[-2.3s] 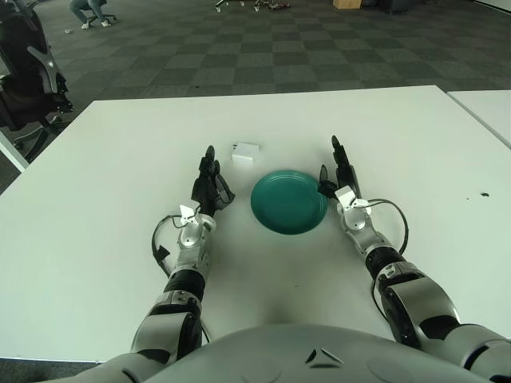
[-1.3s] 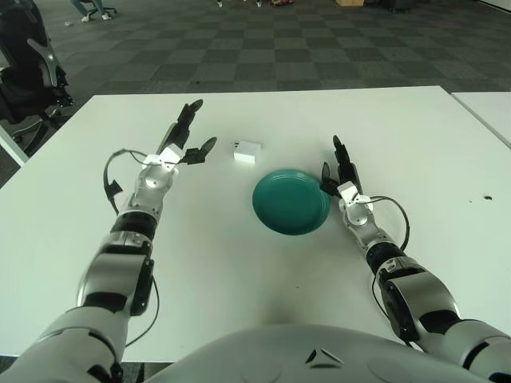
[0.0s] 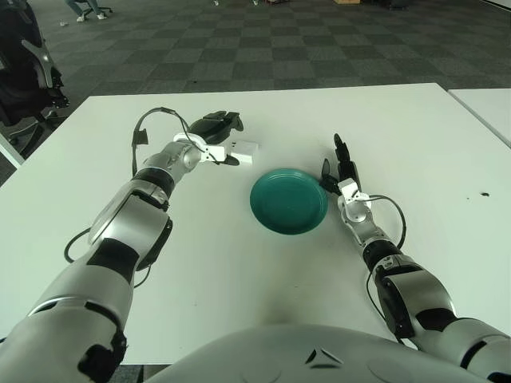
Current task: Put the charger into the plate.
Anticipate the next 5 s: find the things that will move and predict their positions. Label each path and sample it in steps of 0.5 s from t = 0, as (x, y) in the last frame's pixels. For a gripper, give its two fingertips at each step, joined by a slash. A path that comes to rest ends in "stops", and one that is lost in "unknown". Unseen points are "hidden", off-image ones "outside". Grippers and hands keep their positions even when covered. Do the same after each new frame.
left gripper: (239, 163)/(241, 129) (240, 163)/(241, 129) (241, 162)/(241, 128) (242, 161)/(243, 128) (240, 167)/(241, 134) (245, 171)/(246, 139) (249, 173)/(251, 141) stops
right gripper: (327, 159)/(336, 134) (326, 158)/(336, 134) (326, 158)/(336, 134) (327, 157)/(333, 135) (327, 157)/(323, 142) (327, 157)/(316, 150) (327, 157)/(315, 152) (330, 157)/(326, 139) (331, 156)/(334, 134) stops

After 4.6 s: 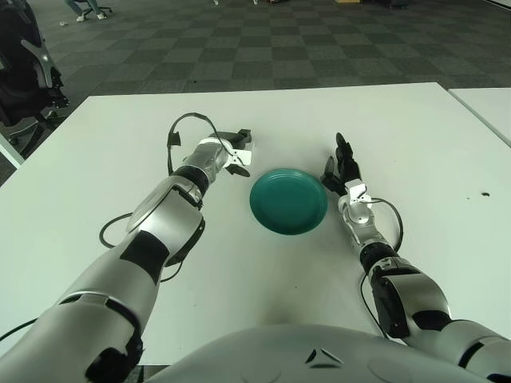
white charger: (243, 153) (241, 155) (241, 156) (244, 159) (247, 161) stops
left gripper: (249, 176)/(250, 144) (249, 176)/(248, 145) (248, 177)/(248, 146) (248, 178)/(250, 148) (248, 180)/(252, 149) (248, 182)/(253, 153) (246, 185)/(253, 157) (245, 187)/(252, 160) (248, 180)/(247, 150) (256, 173)/(250, 135) (266, 160)/(257, 118)
right gripper: (331, 156)/(339, 133) (331, 157)/(338, 134) (331, 158)/(337, 135) (331, 158)/(339, 135) (331, 157)/(340, 135) (331, 157)/(340, 135) (330, 158)/(339, 135) (329, 158)/(337, 135) (329, 157)/(332, 136) (329, 157)/(329, 137) (327, 157)/(327, 137)

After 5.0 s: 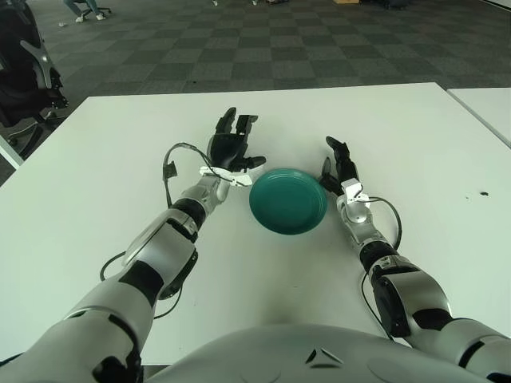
left gripper: (266, 160)/(257, 118) (266, 159)/(259, 119) (263, 166)/(258, 132) (255, 172)/(252, 139) (249, 173)/(245, 140) (247, 173)/(242, 140) (247, 175)/(243, 142) (247, 179)/(244, 147) stops

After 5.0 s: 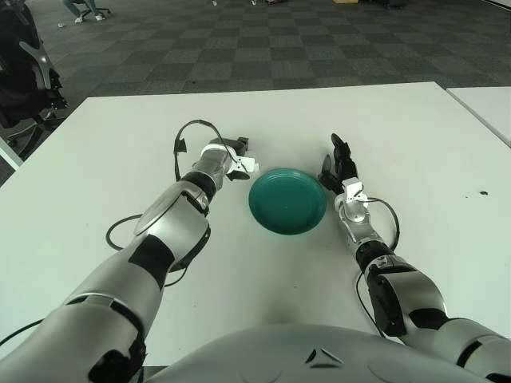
white charger: (246, 162) (248, 162) (250, 156) (257, 132) (264, 107) (273, 129) (283, 156) (289, 178) (285, 190) (282, 195) (281, 195)
left gripper: (250, 177)/(246, 150) (248, 175)/(250, 147) (249, 170)/(254, 139) (254, 147)/(261, 110) (259, 124)/(268, 81) (267, 144)/(283, 110) (275, 169)/(298, 145) (279, 188)/(304, 168) (276, 198)/(300, 182) (272, 202)/(297, 186) (269, 205)/(302, 183)
right gripper: (328, 155)/(333, 134) (333, 154)/(337, 134) (338, 150)/(339, 134) (338, 149)/(340, 134) (338, 149)/(341, 133) (339, 148)/(341, 133) (339, 148)/(341, 133) (339, 148)/(342, 133) (338, 148)/(342, 133) (337, 148)/(342, 133) (333, 147)/(337, 132)

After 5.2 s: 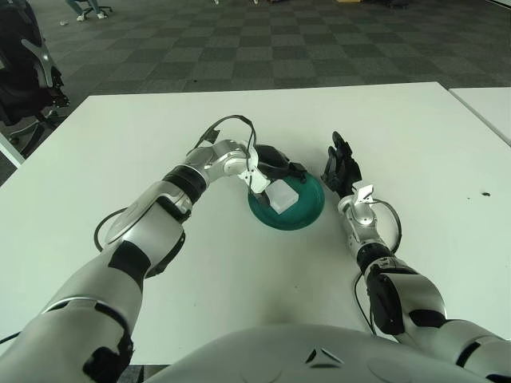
left gripper: (267, 206)/(304, 181) (267, 206)/(308, 176) (270, 199)/(313, 162) (283, 160)/(293, 101) (255, 143)/(249, 101) (233, 151)/(223, 122) (233, 166)/(222, 137) (231, 171)/(218, 141) (229, 170)/(213, 140) (230, 174)/(216, 141) (232, 177)/(219, 143)
right gripper: (331, 147)/(335, 132) (331, 147)/(335, 132) (331, 147)/(335, 132) (333, 147)/(336, 132) (335, 148)/(339, 132) (335, 148)/(339, 133) (334, 149)/(337, 133) (334, 150)/(336, 135) (337, 150)/(340, 135) (341, 159)/(344, 144) (345, 168)/(349, 152)

